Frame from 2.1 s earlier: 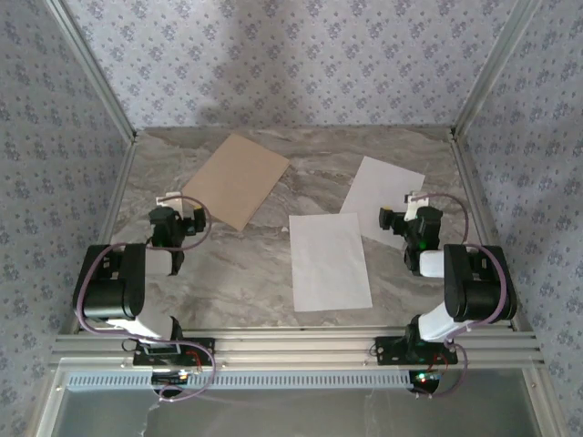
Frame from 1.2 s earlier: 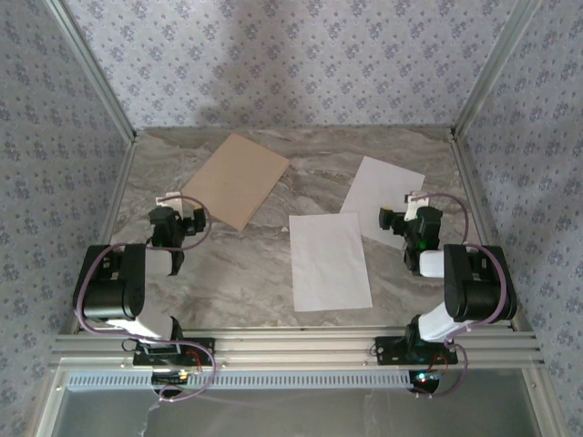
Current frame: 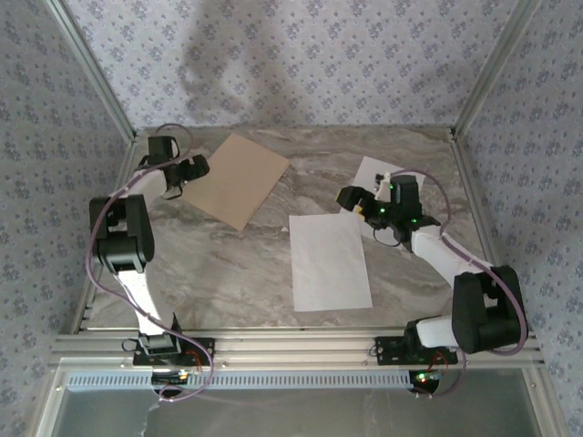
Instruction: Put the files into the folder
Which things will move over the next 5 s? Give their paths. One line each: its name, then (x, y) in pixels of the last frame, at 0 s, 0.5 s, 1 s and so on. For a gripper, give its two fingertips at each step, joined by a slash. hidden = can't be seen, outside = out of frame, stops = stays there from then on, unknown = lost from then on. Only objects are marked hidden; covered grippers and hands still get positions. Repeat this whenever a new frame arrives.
brown cardboard folder: (235, 181) (236, 181) (240, 181) (244, 181) (246, 181) (249, 181) (252, 183) (258, 187) (268, 190) (279, 190) (282, 189)
robot's left gripper: (178, 179)/(203, 167) (190, 180)/(212, 168) (201, 181)/(222, 172) (212, 188)/(234, 179) (212, 189)/(233, 179) (213, 189)/(234, 179) (216, 193)/(236, 183) (224, 202)/(243, 191) (235, 207)/(254, 196) (247, 210)/(265, 199) (243, 205)/(263, 195)
robot's right gripper: (338, 197)/(356, 210) (290, 202)/(308, 212) (272, 192)/(288, 203) (265, 186)/(281, 198) (266, 190)/(283, 200) (266, 193)/(284, 203) (264, 194)/(281, 204) (272, 195)/(289, 206) (283, 196)/(299, 208) (288, 189)/(304, 201) (287, 182)/(302, 194)

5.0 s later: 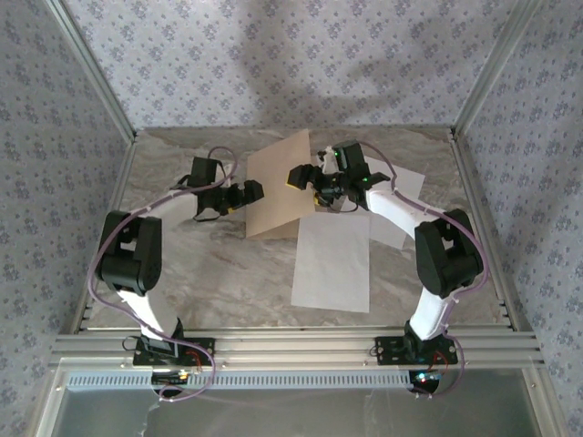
brown cardboard folder: (282, 189) (283, 188) (283, 189) (283, 193) (278, 191) (265, 187) (254, 187) (247, 193) stops
robot's left gripper: (242, 205)/(263, 195) (236, 196)/(259, 189) (241, 200)/(265, 203) (237, 195)/(261, 201) (229, 196)/(247, 199) (211, 202)/(222, 200) (185, 209)/(206, 202) (154, 218)/(183, 203) (186, 201)/(210, 192) (204, 201)/(227, 194) (201, 197)/(225, 189)
robot's right gripper: (287, 182)/(302, 195) (279, 174)/(294, 187) (257, 160)/(271, 173) (238, 158)/(251, 172) (229, 157)/(242, 171) (240, 156)/(253, 170) (261, 159)/(273, 174) (269, 162)/(282, 178) (279, 169)/(292, 183) (299, 189)/(316, 201) (310, 209)/(330, 219)

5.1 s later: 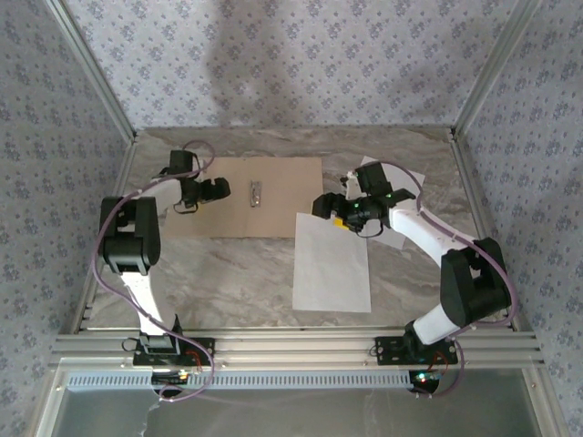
brown cardboard folder: (246, 197) (251, 195) (262, 196) stops
robot's left gripper: (203, 199)/(226, 191) (215, 195)/(236, 188) (225, 199)/(244, 191) (223, 199)/(244, 191) (271, 208)/(290, 208) (293, 239)/(310, 239) (299, 249)/(316, 250) (297, 258)/(317, 258) (297, 258)/(318, 257) (293, 258)/(315, 258) (283, 268)/(306, 266)
robot's right gripper: (313, 213)/(334, 222) (331, 218)/(353, 230) (341, 225)/(362, 238) (345, 234)/(367, 248) (348, 254)/(369, 269) (348, 261)/(368, 276) (346, 262)/(366, 277) (344, 262)/(364, 276) (341, 261)/(361, 276) (340, 261)/(360, 276) (340, 252)/(360, 267)

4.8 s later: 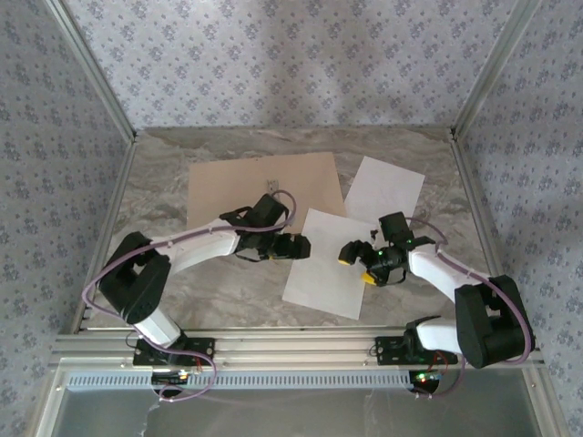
white paper sheet: (331, 263) (331, 263) (329, 262) (327, 266) (327, 267) (330, 266) (340, 266) (344, 265) (348, 263) (345, 255) (339, 244)
robot's left gripper: (284, 255)/(307, 254) (282, 287)/(306, 283) (284, 289)/(309, 283) (284, 289)/(310, 282) (286, 288)/(311, 282) (296, 283)/(316, 279) (302, 281)/(315, 277) (309, 277)/(318, 274) (316, 273)/(322, 270) (317, 263)/(321, 261) (315, 245)/(318, 241)
robot's right gripper: (340, 261)/(361, 276) (340, 238)/(360, 253) (336, 239)/(356, 254) (333, 244)/(352, 258) (332, 251)/(352, 266) (331, 254)/(351, 270) (332, 251)/(351, 267) (347, 232)/(361, 251) (354, 242)/(363, 265) (359, 246)/(366, 270) (359, 251)/(365, 277)

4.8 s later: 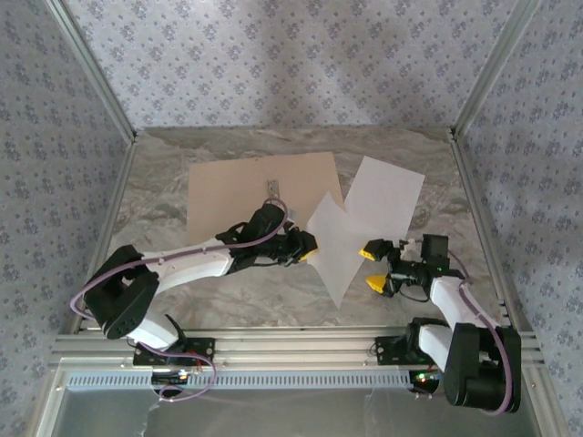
white paper sheet: (340, 246) (338, 242) (336, 241) (329, 248) (323, 249) (318, 249) (313, 249) (326, 222) (347, 202) (329, 191) (325, 188)
robot's left gripper: (315, 251)/(318, 248) (317, 241)/(320, 237) (316, 240)/(319, 235) (306, 252)/(309, 247) (300, 255)/(303, 249) (295, 260)/(298, 254) (289, 261)/(295, 248) (262, 258)/(278, 237) (257, 227)/(276, 219) (274, 220)/(290, 215) (288, 211)/(300, 212)
robot's right gripper: (359, 252)/(366, 277) (355, 253)/(360, 278) (351, 239)/(353, 263) (351, 229)/(350, 249) (344, 238)/(344, 253) (336, 242)/(337, 254) (335, 249)/(335, 250) (345, 211)/(345, 212) (347, 193)/(347, 193) (334, 188)/(334, 188) (330, 187)/(330, 187)

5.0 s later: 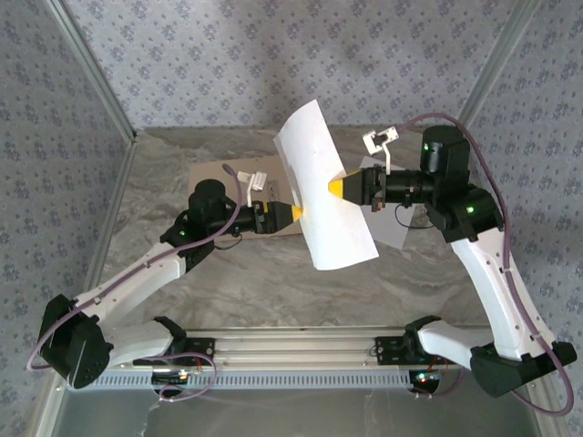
white paper sheet: (325, 188) (315, 185) (314, 188) (314, 191) (314, 199) (314, 196) (315, 191) (323, 193) (326, 196) (327, 199) (327, 202)
robot's left gripper: (288, 211)/(301, 212) (291, 201)/(296, 209) (291, 203)/(292, 213) (289, 203)/(292, 209) (287, 201)/(290, 205) (287, 201)/(288, 203) (287, 197)/(287, 197) (295, 193)/(295, 193) (295, 203)/(295, 203) stops
robot's right gripper: (330, 187)/(330, 187) (335, 188)/(335, 188) (343, 185)/(343, 185) (349, 187)/(349, 187) (348, 193)/(348, 193) (348, 192)/(348, 192) (351, 196)/(353, 195) (356, 212)/(357, 204) (356, 216)/(356, 207) stops

